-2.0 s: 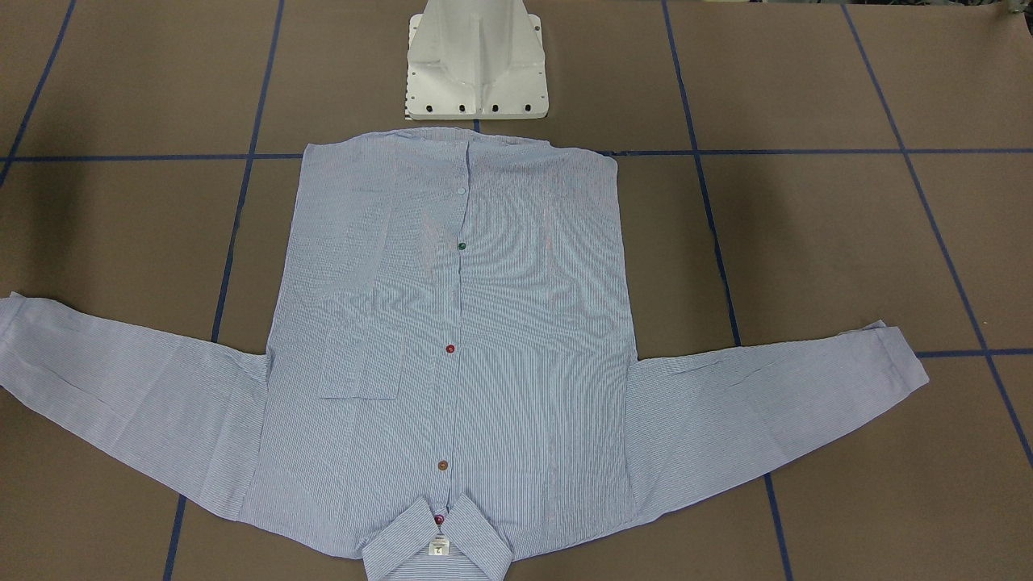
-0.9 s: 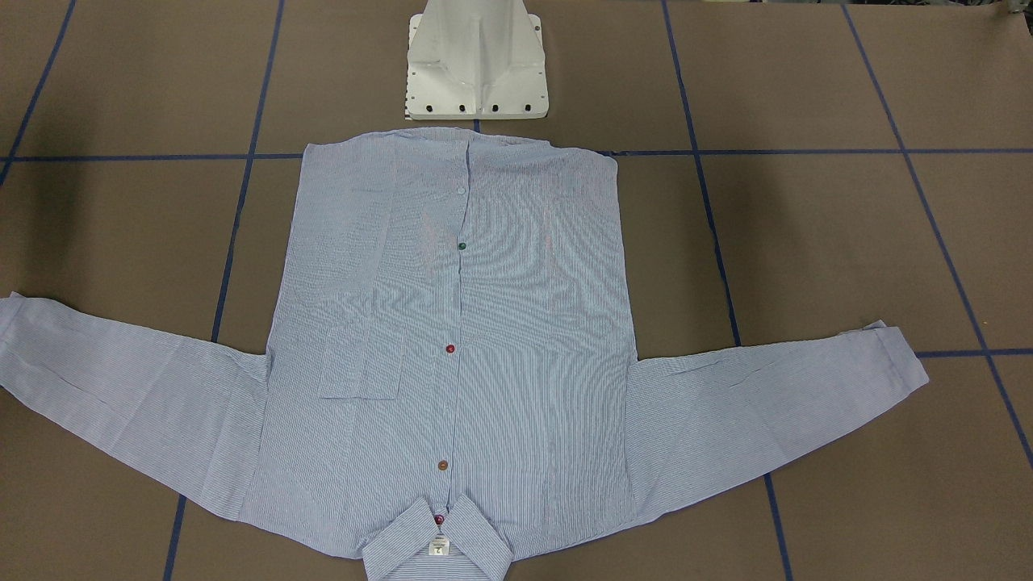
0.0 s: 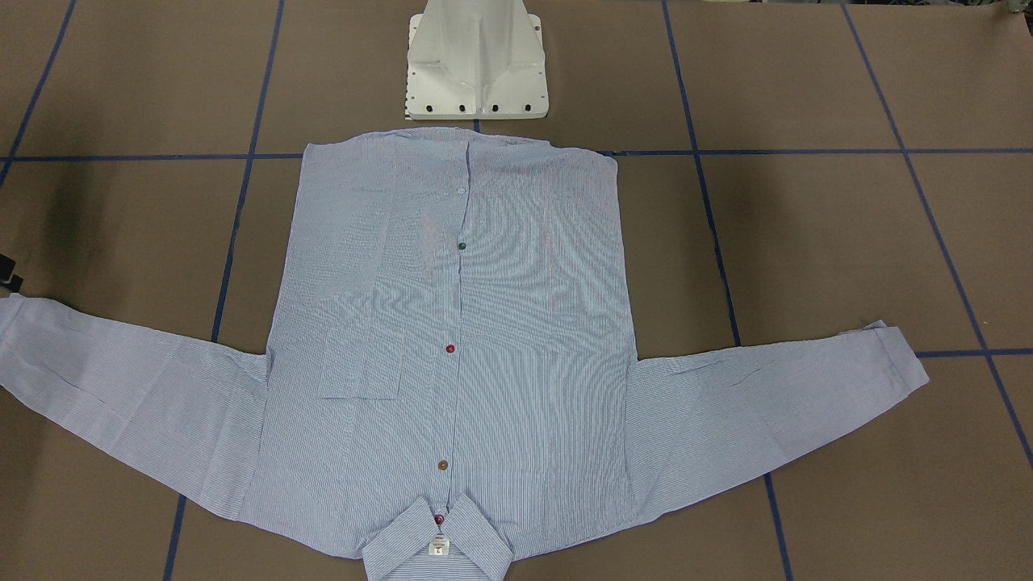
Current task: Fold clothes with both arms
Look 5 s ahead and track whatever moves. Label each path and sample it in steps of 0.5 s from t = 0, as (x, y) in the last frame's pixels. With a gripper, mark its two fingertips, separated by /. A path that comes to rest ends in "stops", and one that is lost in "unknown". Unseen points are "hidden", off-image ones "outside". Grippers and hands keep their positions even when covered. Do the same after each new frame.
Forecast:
light blue striped shirt: (454, 363) (454, 363) (454, 363) (454, 363) (454, 363) (454, 363) (464, 363) (477, 363) (490, 363) stops
robot's right gripper: (16, 286)/outside (25, 297)/outside (21, 305)/outside (20, 306)/outside (22, 305)/outside (13, 301)/(11, 300) (48, 306)/(48, 306) (200, 348)/(199, 348) (375, 385)/(375, 385) (503, 377)/(502, 377) (536, 366)/(535, 366)

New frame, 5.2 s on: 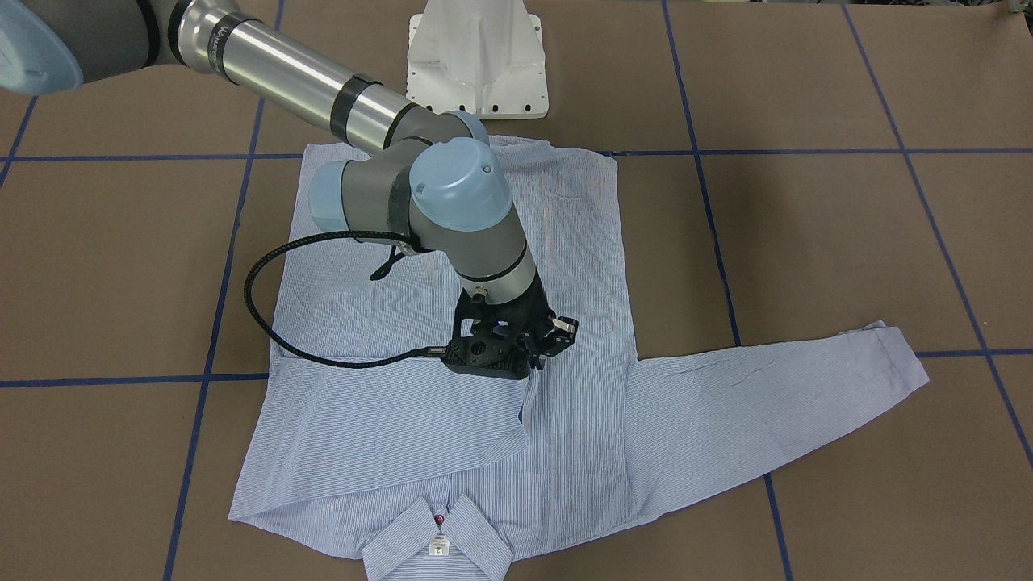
light blue striped shirt: (499, 360) (499, 360) (499, 360) (499, 360) (499, 360) (499, 360) (499, 360) (497, 360) (483, 358) (468, 356) (456, 355)
robot's left gripper: outside outside outside outside/(985, 283) (978, 307)/(932, 307) (924, 316)/(892, 318) (903, 328)/(879, 330) (886, 331)/(883, 331) (860, 342)/(859, 342) (680, 361)/(680, 362) (432, 343)/(432, 343)
robot's right gripper: (540, 364)/(539, 364) (549, 362)/(546, 362) (596, 342)/(557, 340) (537, 337)/(477, 331) (443, 347)/(387, 338) (419, 348)/(364, 339) (412, 350)/(357, 342) (412, 350)/(356, 342) (379, 352)/(323, 344) (231, 365)/(174, 361) (175, 368)/(118, 364)

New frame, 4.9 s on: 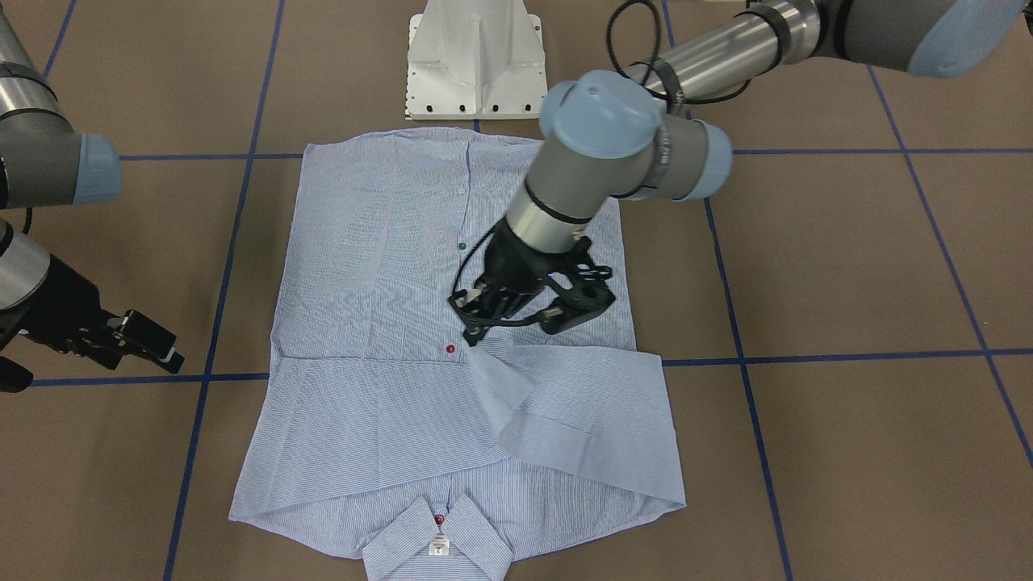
robot's left gripper: (481, 341)/(480, 342) (364, 332)/(363, 332) (363, 307)/(316, 316) (454, 245)/(397, 243) (540, 216)/(487, 205) (557, 218)/(505, 210) (559, 220)/(507, 213) (559, 220)/(508, 213) (564, 222)/(514, 215) (583, 202)/(538, 204) (601, 166)/(560, 172)
robot's right gripper: (180, 367)/(122, 364) (171, 369)/(114, 365) (161, 352)/(106, 348) (227, 282)/(179, 274) (295, 196)/(257, 181) (320, 163)/(286, 146) (324, 157)/(293, 140) (323, 157)/(299, 144) (317, 153)/(312, 151) (317, 145)/(317, 145) (311, 145)/(311, 145)

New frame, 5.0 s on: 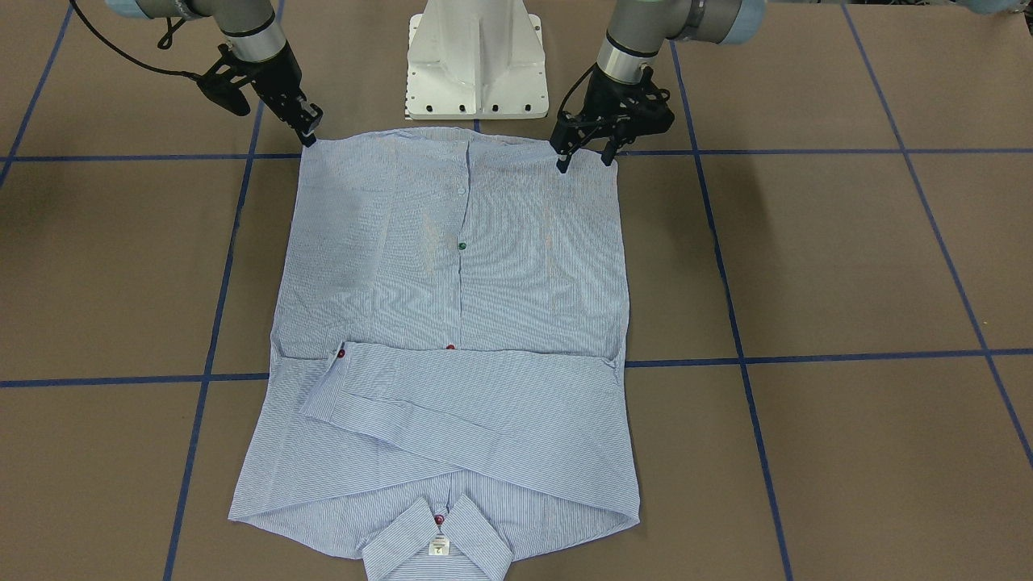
light blue striped shirt: (447, 350) (447, 350) (447, 350) (447, 350) (447, 350) (447, 350) (447, 350) (448, 343) (448, 331) stops
robot's left gripper: (603, 166)/(562, 172) (622, 164)/(588, 171) (619, 161)/(591, 168) (617, 162)/(594, 168) (618, 164)/(596, 170) (614, 166)/(601, 170) (607, 167)/(607, 167) (608, 154)/(608, 154) (612, 119)/(611, 119) (598, 94)/(598, 94) (590, 99)/(590, 99)
robot's right gripper: (311, 145)/(310, 145) (307, 146)/(307, 146) (309, 146)/(308, 146) (310, 146)/(309, 146) (309, 147)/(308, 146) (308, 147)/(308, 146) (308, 147)/(307, 147) (302, 144)/(302, 144) (288, 126)/(288, 126) (291, 108)/(290, 108) (273, 116)/(272, 116)

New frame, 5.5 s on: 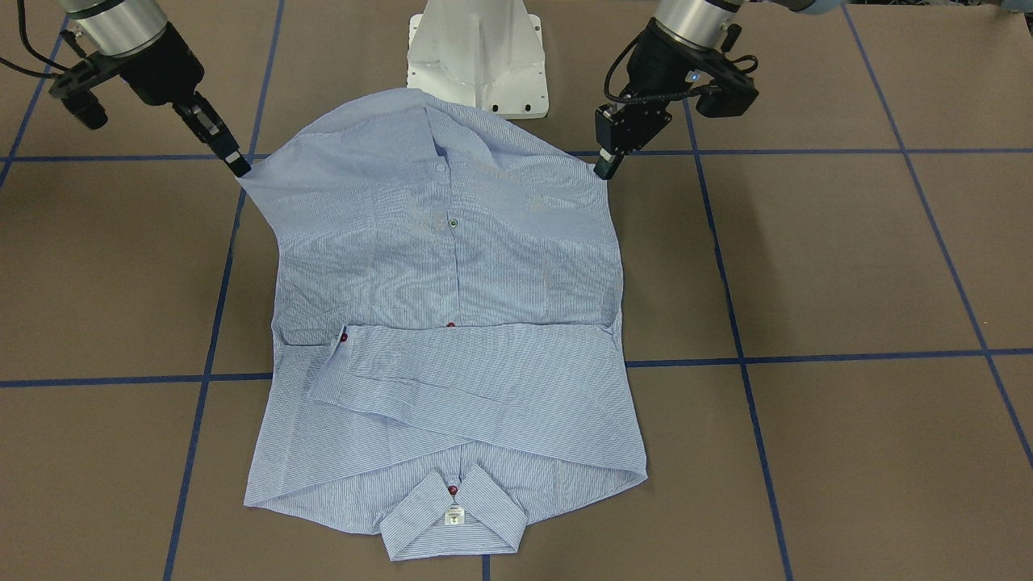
light blue striped shirt: (444, 329) (447, 363) (449, 397) (450, 408) stops
robot's left gripper: (602, 177)/(602, 177) (668, 250)/(668, 250) (671, 317)/(670, 317) (678, 408)/(678, 408) (667, 469)/(667, 470) (671, 481)/(666, 483) (676, 475)/(649, 488) (677, 468)/(639, 485) (677, 465)/(639, 482) (681, 459)/(643, 475) (687, 447)/(650, 463)
robot's right gripper: (246, 174)/(246, 173) (224, 245)/(223, 244) (228, 315)/(227, 315) (236, 394)/(236, 393) (243, 440)/(243, 439) (245, 451)/(244, 451) (241, 461)/(241, 460) (230, 466)/(230, 466) (225, 471)/(223, 468) (235, 464)/(206, 436) (245, 366)/(210, 332)

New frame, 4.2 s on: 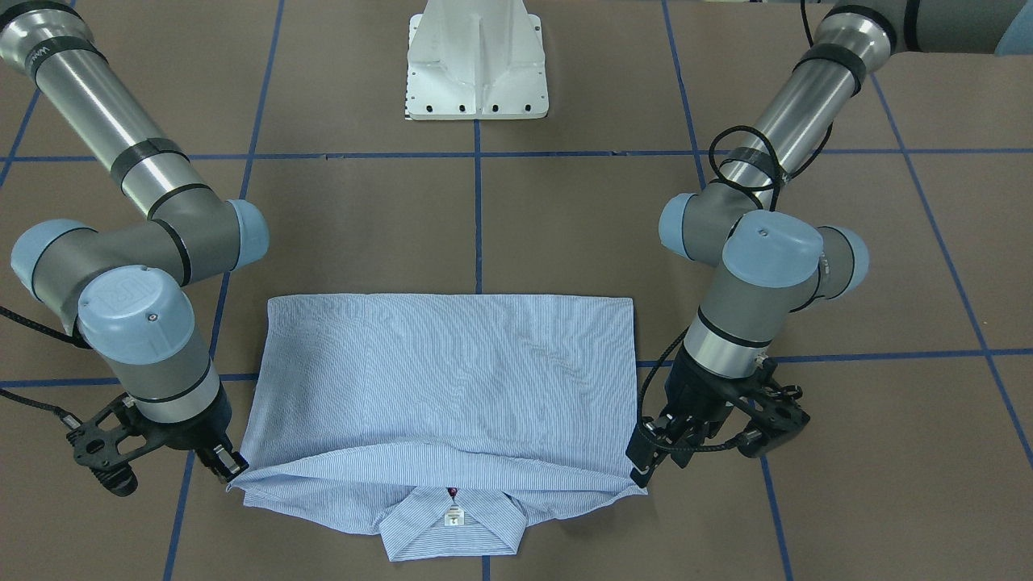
light blue striped shirt: (446, 413) (446, 413) (446, 413) (446, 413) (446, 413) (446, 413) (446, 413) (408, 326) (379, 254) (378, 239) (378, 223)
robot's left gripper: (677, 464)/(639, 482) (684, 454)/(647, 470) (688, 446)/(651, 461) (693, 442)/(656, 457) (698, 439)/(662, 454) (704, 438)/(667, 453) (708, 436)/(672, 451) (704, 418)/(668, 430) (660, 338)/(627, 344) (603, 252)/(573, 258) (565, 226)/(537, 232)
robot's right gripper: (226, 473)/(221, 467) (233, 439)/(195, 403) (261, 339)/(229, 306) (293, 310)/(263, 278) (296, 316)/(269, 286) (293, 315)/(277, 297) (280, 309)/(280, 308) (285, 203)/(285, 202) (321, 57)/(319, 56) (337, 68)/(307, 48) (303, 192)/(268, 164)

